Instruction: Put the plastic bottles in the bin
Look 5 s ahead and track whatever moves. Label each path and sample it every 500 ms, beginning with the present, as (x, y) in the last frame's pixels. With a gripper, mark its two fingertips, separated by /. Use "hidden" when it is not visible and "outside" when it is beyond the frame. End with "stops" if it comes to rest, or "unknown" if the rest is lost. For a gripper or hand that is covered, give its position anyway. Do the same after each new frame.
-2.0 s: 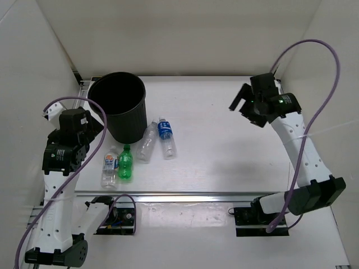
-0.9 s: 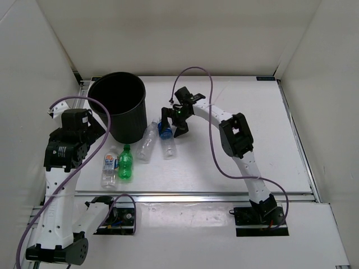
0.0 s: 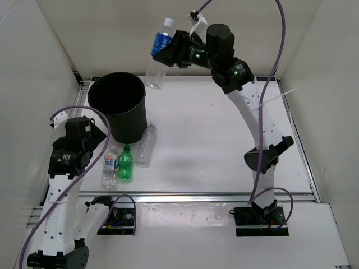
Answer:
blue-label bottle: (160, 54) (123, 91) hidden hidden (133, 109) (124, 110) (123, 112) stops
clear unlabelled bottle: (146, 145) (146, 145) (146, 145) (146, 145) (147, 145) (149, 145) (168, 113) (137, 64) (128, 98) (127, 102) (127, 102)
robot's left gripper: (80, 149)/(97, 134) (84, 148)/(101, 134) (83, 148)/(100, 134) (81, 155)/(99, 141) (83, 159)/(100, 144) (84, 160)/(102, 146) (88, 164)/(104, 149) (90, 162)/(106, 148) (98, 158)/(116, 148) (115, 162)/(133, 155) (119, 167)/(137, 160)
robot's right gripper: (153, 58)/(163, 58) (126, 85)/(140, 85) (177, 82)/(190, 91) (151, 127)/(164, 135) (146, 133)/(158, 141) (149, 138)/(155, 143) (165, 98)/(175, 100) (133, 62)/(143, 59) (133, 78)/(151, 70) (156, 81)/(176, 73) (166, 82)/(186, 74)

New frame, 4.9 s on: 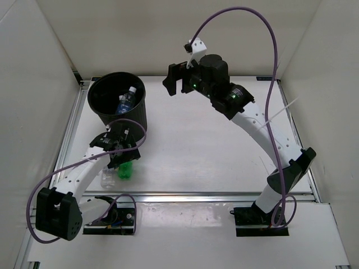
green bottle: (125, 163) (132, 163) (146, 149) (126, 91) (118, 102) (115, 110) (114, 111) (114, 111) (114, 111) (114, 111) hidden
bottle with orange, blue and white label: (110, 168) (110, 168) (110, 168) (110, 168) (110, 168) (110, 168) (110, 168) (111, 167) (97, 135) (101, 93) (110, 98)
robot's left gripper: (118, 165)/(136, 158) (127, 169)/(140, 164) (142, 155)/(153, 152) (124, 98)/(137, 95) (100, 94)/(121, 86) (92, 144)/(111, 133) (103, 169)/(120, 158) (102, 176)/(118, 166) (105, 160)/(114, 149) (77, 88)/(88, 73) (81, 108)/(98, 91)
robot's right gripper: (164, 82)/(184, 74) (173, 83)/(193, 76) (177, 89)/(197, 83) (179, 90)/(198, 85) (178, 88)/(197, 83) (182, 91)/(201, 87) (182, 98)/(200, 93) (186, 97)/(204, 92) (187, 101)/(205, 95) (185, 102)/(203, 96) (191, 92)/(210, 90)

